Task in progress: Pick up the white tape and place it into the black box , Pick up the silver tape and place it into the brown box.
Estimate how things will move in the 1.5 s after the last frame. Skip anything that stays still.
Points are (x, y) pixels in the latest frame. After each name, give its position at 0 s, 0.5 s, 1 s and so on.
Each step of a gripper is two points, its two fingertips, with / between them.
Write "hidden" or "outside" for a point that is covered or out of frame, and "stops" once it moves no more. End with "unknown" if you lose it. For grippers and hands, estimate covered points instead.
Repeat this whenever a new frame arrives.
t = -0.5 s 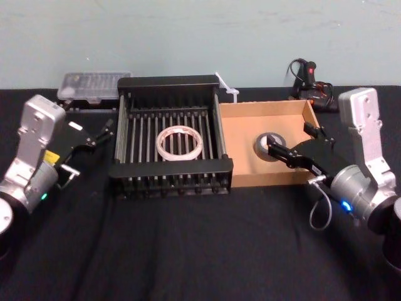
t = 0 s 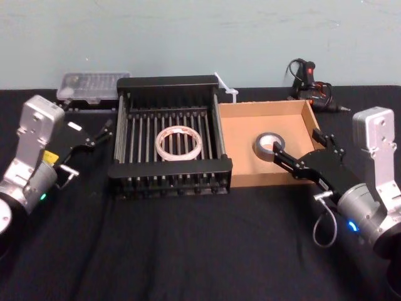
robot's right gripper: (277, 143)/(314, 133) (284, 151)/(322, 141) stops

